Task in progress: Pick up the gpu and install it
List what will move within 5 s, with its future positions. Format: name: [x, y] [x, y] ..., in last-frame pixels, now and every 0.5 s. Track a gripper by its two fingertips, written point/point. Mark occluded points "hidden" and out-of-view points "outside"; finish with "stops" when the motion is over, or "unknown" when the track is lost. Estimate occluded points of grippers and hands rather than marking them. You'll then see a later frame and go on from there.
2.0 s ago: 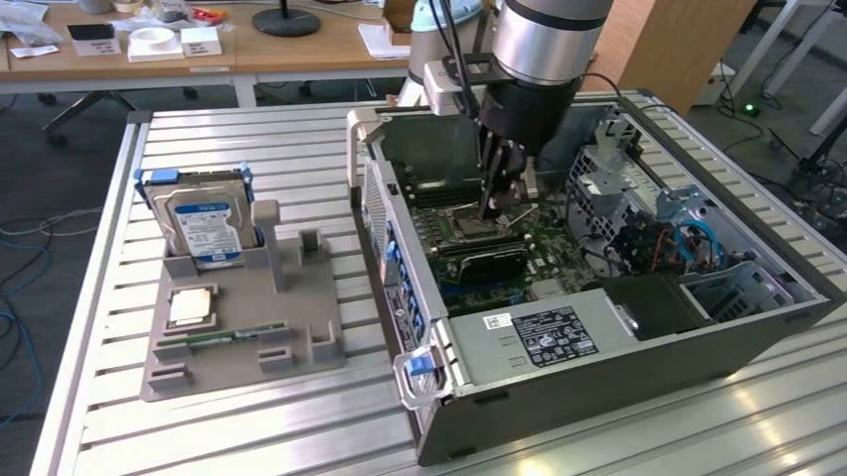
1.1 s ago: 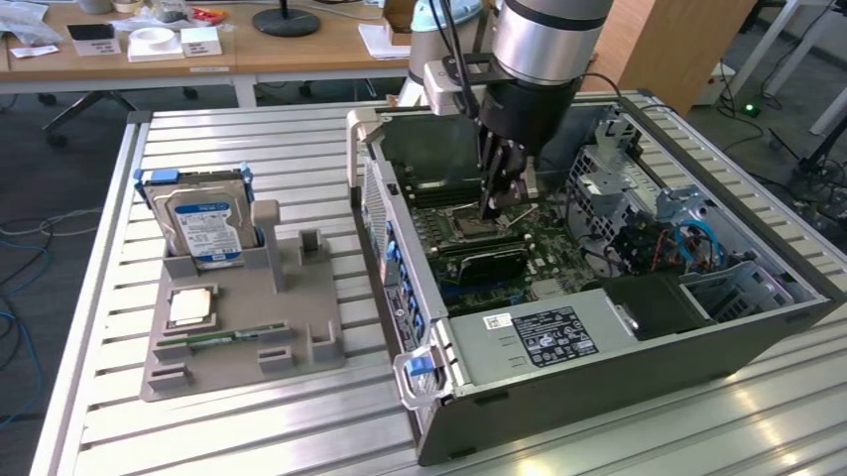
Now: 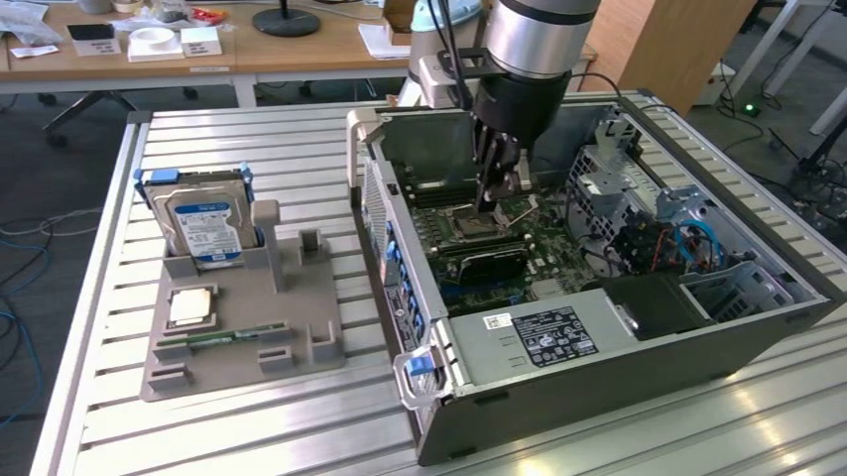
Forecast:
gripper: [482, 209]/[483, 209] [482, 209]/[482, 210] [481, 213]/[481, 213] [482, 213]/[482, 213] [486, 214]/[487, 215] [485, 220]/[486, 220] [485, 223]/[485, 224] [485, 225]/[485, 225] [484, 230]/[484, 230] [482, 234]/[482, 235] [481, 238]/[481, 238]

